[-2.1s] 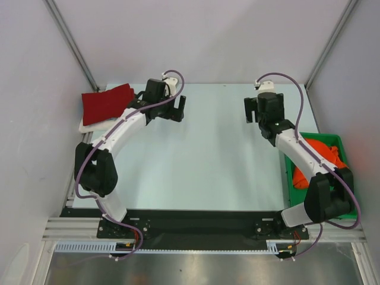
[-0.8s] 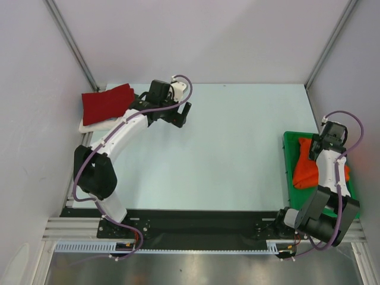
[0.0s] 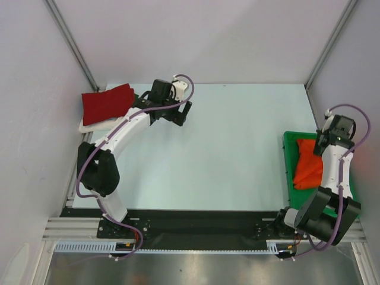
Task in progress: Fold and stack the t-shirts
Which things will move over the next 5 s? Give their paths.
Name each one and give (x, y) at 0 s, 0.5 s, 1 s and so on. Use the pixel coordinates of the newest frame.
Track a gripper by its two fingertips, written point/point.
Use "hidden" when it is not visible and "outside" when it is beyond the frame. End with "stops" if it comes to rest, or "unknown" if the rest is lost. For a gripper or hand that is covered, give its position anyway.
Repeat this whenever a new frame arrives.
orange t-shirt: (318, 163) (267, 112) (241, 123) (250, 140) (252, 142) (252, 142) (252, 142) (252, 143) (240, 132) (225, 112) (232, 111)
robot's left gripper: (168, 110)/(185, 120) (154, 116)/(172, 126) (147, 118)/(166, 128) (148, 117)/(166, 126) (154, 120)/(170, 130) (158, 109)/(175, 117) (159, 109)/(176, 119) (165, 109)/(181, 120) (164, 108)/(180, 119) (156, 99)/(174, 110) (156, 98)/(174, 108)
robot's right gripper: (320, 152)/(320, 152) (283, 75)/(283, 75) (265, 84)/(265, 84) (266, 102)/(277, 97) (245, 124)/(252, 120) (247, 115)/(252, 112) (249, 118)/(254, 114) (249, 126)/(254, 122) (250, 117)/(250, 117) (218, 57)/(218, 57) (274, 59)/(274, 59)

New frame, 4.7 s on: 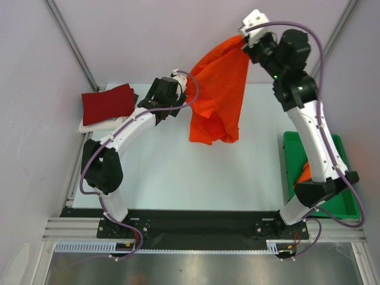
orange t-shirt: (218, 92) (244, 127) (245, 129) (245, 129) (245, 129) (240, 138) stops
robot's left gripper: (154, 97)/(172, 106) (173, 108)/(188, 120) (199, 143)/(205, 157) (202, 143)/(204, 150) (184, 127)/(186, 132) (183, 137)/(187, 148) (193, 146)/(195, 155) (195, 138)/(197, 146) (191, 143)/(193, 151) (191, 145)/(193, 149) (187, 147)/(187, 147)
robot's right gripper: (246, 35)/(246, 35) (267, 88)/(267, 88) (268, 94)/(268, 94) (268, 94)/(268, 94) (268, 99)/(268, 99) (260, 108)/(260, 108) (262, 104)/(262, 104) stops

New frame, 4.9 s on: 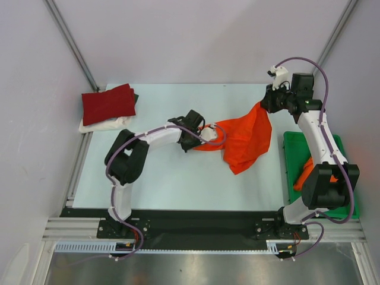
orange t-shirt: (239, 139) (233, 138) (220, 144) (216, 146) (214, 147) (214, 147) (214, 147) (214, 147) (214, 147) (215, 139) (221, 124)
robot's left gripper: (190, 148)/(190, 148) (173, 121)/(173, 121) (163, 130)/(163, 130) (169, 116)/(169, 116) (168, 120)/(168, 120) (168, 122)/(168, 122) (169, 126)/(169, 126) (168, 126)/(168, 126) (169, 127)/(169, 127) (165, 116)/(165, 116) (154, 93)/(154, 93)
robot's right gripper: (261, 104)/(261, 104) (260, 103)/(260, 103) (255, 106)/(255, 106) (262, 105)/(270, 104) (257, 163)/(260, 158) (253, 168)/(254, 163) (250, 170)/(249, 163) (247, 172)/(245, 167) (246, 166)/(246, 166) (258, 113)/(258, 113) (282, 77)/(282, 77)

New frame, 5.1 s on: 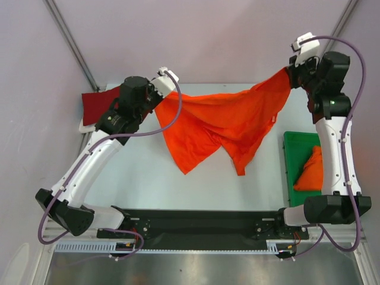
orange t-shirt: (223, 120) (208, 113) (215, 114) (213, 156) (207, 164) (202, 154) (202, 146) (202, 143) (202, 146) (201, 153) (201, 155)
robot's left gripper: (152, 90)/(152, 90) (130, 66)/(130, 66) (85, 77)/(85, 77) (98, 91)/(98, 91) (142, 124)/(142, 124) (145, 101)/(145, 101) (147, 98)/(147, 98) (147, 99)/(147, 99) (145, 111)/(145, 111) (144, 116)/(144, 116) (143, 126)/(143, 126)
robot's right gripper: (286, 69)/(286, 69) (294, 64)/(294, 64) (338, 71)/(338, 71) (325, 71)/(325, 71) (263, 104)/(263, 104) (251, 91)/(251, 91) (245, 88)/(245, 88) (246, 87)/(246, 87) (248, 95)/(248, 95) (248, 119)/(248, 119) (245, 137)/(245, 137)

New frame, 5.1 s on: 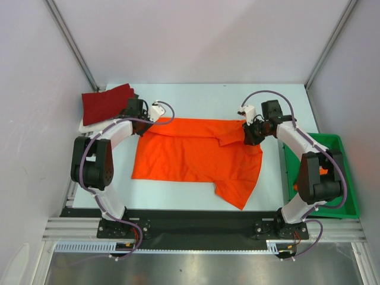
orange t-shirt: (201, 155) (201, 155) (201, 155) (202, 151) (202, 146) (204, 140) stops
robot's left gripper: (143, 129)/(143, 129) (142, 104)/(149, 110) (147, 122)/(153, 125) (148, 119)/(153, 122) (149, 114)/(154, 117) (147, 100)/(158, 108) (148, 119)/(161, 130) (143, 127)/(156, 138) (139, 135)/(153, 147) (130, 145)/(142, 152) (133, 161)/(143, 165)
robot's right gripper: (245, 143)/(245, 142) (244, 127)/(249, 124) (251, 129)/(256, 128) (251, 123)/(256, 122) (251, 113)/(257, 112) (252, 101)/(260, 98) (246, 154)/(248, 146) (249, 188)/(246, 177) (245, 191)/(242, 184) (245, 187)/(245, 187) (243, 187)/(243, 187)

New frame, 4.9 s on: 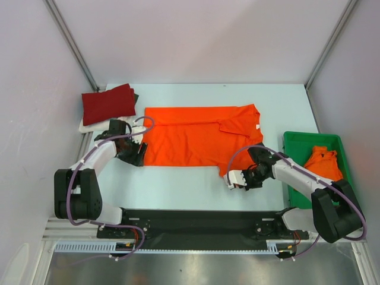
orange t-shirt: (204, 140) (204, 140) (204, 140) (201, 133) (201, 128) stops
robot's left gripper: (132, 160)/(143, 165) (135, 163)/(143, 166) (140, 164)/(140, 164) (138, 157)/(138, 157) (137, 144)/(137, 144) (139, 124)/(141, 125) (135, 131)/(141, 134) (135, 137)/(140, 142) (141, 139)/(145, 145) (141, 142)/(144, 146) (142, 143)/(142, 143)
robot's right gripper: (244, 187)/(244, 187) (242, 186)/(242, 186) (242, 185)/(242, 185) (244, 150)/(244, 150) (249, 121)/(249, 121) (243, 106)/(243, 106) (240, 105)/(246, 99) (238, 119)/(244, 113) (238, 123)/(245, 117) (238, 123)/(245, 117) (240, 125)/(247, 119)

